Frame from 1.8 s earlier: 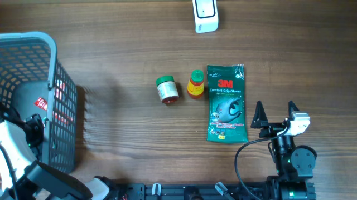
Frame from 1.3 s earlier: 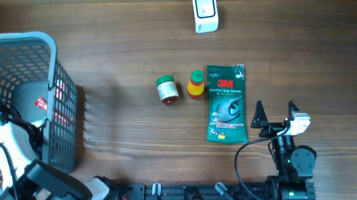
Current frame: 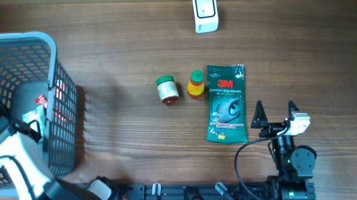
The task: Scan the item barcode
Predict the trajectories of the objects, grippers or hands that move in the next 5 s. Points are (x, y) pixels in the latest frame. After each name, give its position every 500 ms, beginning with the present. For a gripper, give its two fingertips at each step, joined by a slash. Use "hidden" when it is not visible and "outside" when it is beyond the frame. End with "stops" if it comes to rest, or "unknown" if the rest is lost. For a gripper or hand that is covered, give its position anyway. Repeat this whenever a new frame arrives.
teal wipes packet: (36, 123) (36, 124) (36, 124) (36, 124) (34, 124) (32, 124) (32, 122) (31, 118) hidden (102, 43) (124, 68)
robot's left gripper: (20, 136)/(20, 136) (20, 148)/(11, 121) (16, 132)/(44, 118) (25, 133)/(52, 121) (23, 131)/(35, 124) (3, 131)/(31, 114) (21, 137)/(42, 121) (26, 128)/(32, 123) outside/(1, 82) (51, 39)/(61, 39) (126, 79)/(133, 79)

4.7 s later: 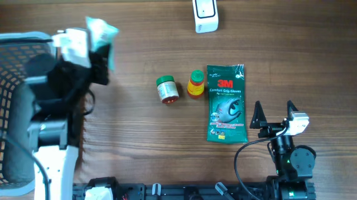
teal wipes packet: (102, 43) (139, 84) (151, 94) (161, 102) stops
small red and white pack: hidden (60, 90) (60, 90) (60, 90) (60, 90) (60, 90) (60, 90) (60, 90) (60, 90) (59, 90) (36, 83)
white-labelled jar with green lid: (167, 89) (167, 89) (167, 89) (173, 89) (176, 90) stops
robot's left gripper: (102, 45)/(111, 47) (137, 88)/(144, 87) (148, 99)/(154, 96) (151, 108)/(174, 99) (147, 90)/(176, 88) (26, 51)/(53, 26) (20, 104)/(20, 79) (50, 112)/(52, 88) (57, 108)/(59, 89) (62, 100)/(62, 95) (45, 97)/(44, 96)

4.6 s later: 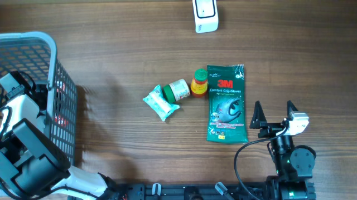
small red and white pack: (59, 90) (28, 81) (42, 83) (107, 99) (171, 114) (200, 118) (193, 112) (189, 109) stops
robot's left gripper: (61, 97)/(61, 97) (28, 94)/(28, 94) (41, 69)/(42, 68) (136, 72)/(137, 72) (176, 114)/(176, 114) (196, 122)/(196, 122) (182, 112)/(189, 110) (167, 92)/(181, 88) (51, 56)/(71, 41) outside/(9, 74) (35, 126)/(49, 102)

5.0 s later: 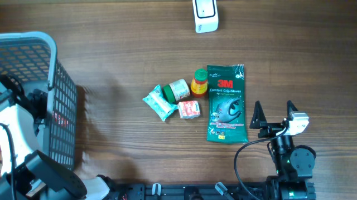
red stick sachet: (52, 111) (47, 112) (41, 112) (23, 88) (59, 70) (125, 87) (137, 91) (142, 92) stops
robot's left gripper: (35, 126)/(49, 102) (42, 127)/(54, 110) (47, 119)/(48, 118) (13, 88)/(13, 88) (76, 71)/(76, 71) (133, 94)/(133, 94) (135, 95)/(136, 95) (140, 93)/(151, 93) (113, 64)/(145, 62) (81, 122)/(117, 117) (82, 128)/(116, 122)

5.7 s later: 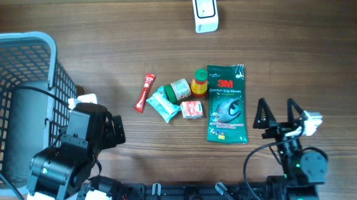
red sauce bottle with green cap: (199, 84) (199, 84) (199, 84) (199, 84) (199, 84) (199, 84) (197, 83) (202, 96) (214, 102) (226, 109) (230, 111)
green 3M gloves package: (226, 104) (226, 104) (226, 104) (226, 104) (226, 104) (226, 104) (226, 104) (226, 104) (237, 105) (248, 105) (252, 106)
robot's right gripper: (262, 99)/(288, 99) (268, 78)/(297, 85) (247, 81)/(268, 88) (233, 65)/(251, 87) (206, 67)/(225, 88) (191, 68)/(210, 87) (195, 76)/(204, 85) (200, 92)/(213, 95) (221, 106)/(236, 102) (215, 82)/(246, 84) (223, 66)/(238, 95)

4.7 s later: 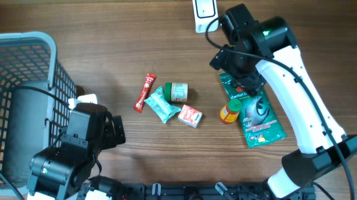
red sauce bottle with green cap: (230, 111) (230, 111) (230, 111) (230, 111) (227, 107) (222, 96) (220, 93) (218, 92) (217, 92) (216, 92) (214, 96)
robot's right gripper: (220, 69)/(245, 90) (238, 67)/(252, 101) (238, 90)/(245, 121) (232, 92)/(238, 114) (230, 100)/(234, 109) (222, 86)/(230, 93) (211, 77)/(231, 92) (250, 54)/(264, 80) (227, 76)/(238, 99) (207, 83)/(219, 104) (205, 89)/(213, 103)

